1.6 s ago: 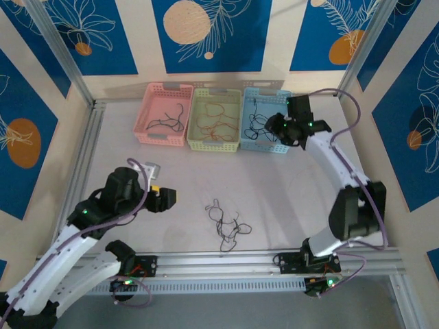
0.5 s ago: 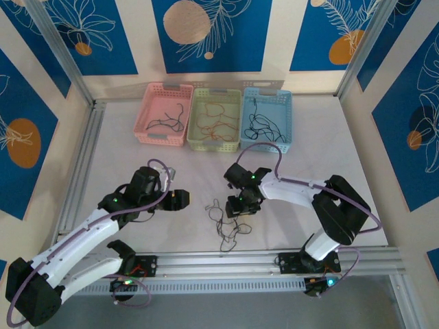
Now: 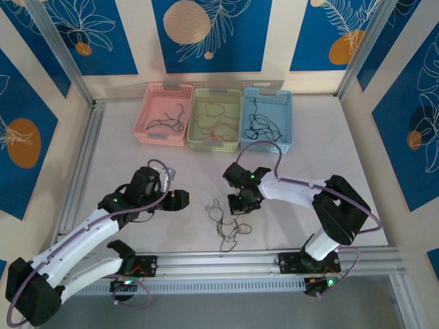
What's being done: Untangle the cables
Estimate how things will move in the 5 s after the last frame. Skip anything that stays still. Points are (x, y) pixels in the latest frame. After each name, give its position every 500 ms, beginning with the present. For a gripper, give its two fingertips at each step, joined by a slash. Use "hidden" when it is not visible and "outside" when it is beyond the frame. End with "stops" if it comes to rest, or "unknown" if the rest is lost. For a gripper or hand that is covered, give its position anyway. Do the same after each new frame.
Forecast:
thin black cable: (230, 228) (244, 210) (259, 193) (259, 193) (260, 193) (251, 191) (238, 187) (206, 176) (197, 174) (192, 168) (196, 168)
thick black cable: (226, 223) (240, 208) (254, 192) (254, 192) (254, 192) (242, 188) (224, 183) (166, 170) (135, 165) (125, 154) (138, 147)
robot's left gripper: (175, 197)/(189, 198) (179, 197)/(192, 198) (198, 204)/(210, 207) (231, 200)/(243, 203) (237, 201)/(246, 202) (245, 197)/(248, 198) (211, 187)/(211, 187) (140, 172)/(141, 172) (122, 174)/(123, 174) (101, 158)/(102, 158) (114, 148)/(114, 148)
robot's right gripper: (237, 212)/(237, 212) (255, 161)/(255, 161) (270, 182)/(270, 182) (283, 185)/(283, 186) (283, 185)/(283, 185) (283, 185)/(283, 185) (283, 184)/(283, 184) (286, 185)/(286, 185) (288, 185)/(288, 185) stops

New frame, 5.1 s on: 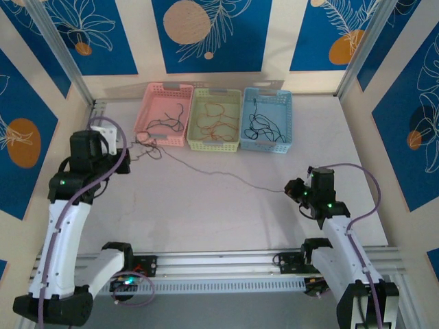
thin black cable: (198, 169) (197, 183) (199, 189) (202, 189) (216, 184) (239, 174) (253, 168) (244, 172) (259, 150) (263, 104) (257, 102)
thick black cable: (143, 146) (165, 158) (176, 164) (177, 165) (179, 168) (182, 172) (184, 174) (181, 172) (178, 176) stops
robot's left gripper: (125, 153)/(126, 153) (154, 168)/(154, 168) (162, 171)/(162, 171) (164, 170)/(164, 171) (163, 173)/(164, 173) (161, 175)/(162, 176) (168, 180)/(168, 180) (162, 176)/(163, 176) (160, 181)/(160, 181) stops
robot's right gripper: (287, 186)/(288, 186) (250, 179)/(258, 179) (208, 190)/(214, 183) (194, 188)/(197, 178) (195, 174)/(195, 174) (248, 142)/(248, 142) (275, 139)/(275, 139) (273, 148)/(274, 148) (271, 119)/(271, 119) (278, 73)/(278, 73) (279, 71)/(279, 71)

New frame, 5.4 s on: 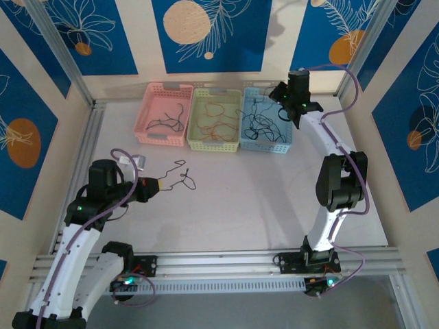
thin black cable: (255, 111) (275, 121) stops
thick black cable: (178, 177) (178, 177) (178, 177) (178, 177) (182, 175) (183, 176) (186, 178) (203, 169) (254, 114) (269, 109) (268, 113)
robot's left gripper: (161, 182)/(161, 182) (161, 182)/(161, 182) (161, 182)/(161, 182) (162, 182)/(162, 182) (164, 181)/(165, 181) (166, 181)/(166, 181) (165, 181)/(165, 181) (159, 180)/(168, 182) (152, 178)/(167, 181) stops
robot's right gripper: (279, 90)/(279, 90) (301, 91)/(301, 91) (278, 98)/(283, 102) (255, 110)/(264, 114) (202, 187)/(206, 179) (197, 192)/(199, 185) (208, 193)/(208, 193) (216, 192)/(216, 192) (274, 128)/(274, 128) (270, 125)/(271, 125) (263, 122)/(273, 128)

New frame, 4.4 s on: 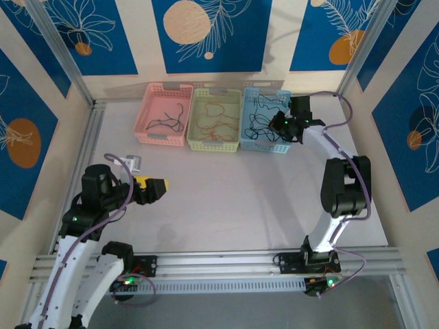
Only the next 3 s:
thick black cable: (269, 108) (268, 112) (267, 117) stops
robot's left gripper: (152, 178)/(167, 180) (152, 179)/(167, 180) (136, 171)/(158, 166) (117, 180)/(141, 174) (122, 169)/(147, 168) (128, 152)/(152, 153) (129, 154)/(153, 155)
robot's right gripper: (272, 125)/(272, 125) (264, 123)/(273, 129) (270, 144)/(283, 146) (288, 166)/(302, 167) (288, 162)/(301, 163) (281, 150)/(304, 151) (281, 151)/(303, 152)

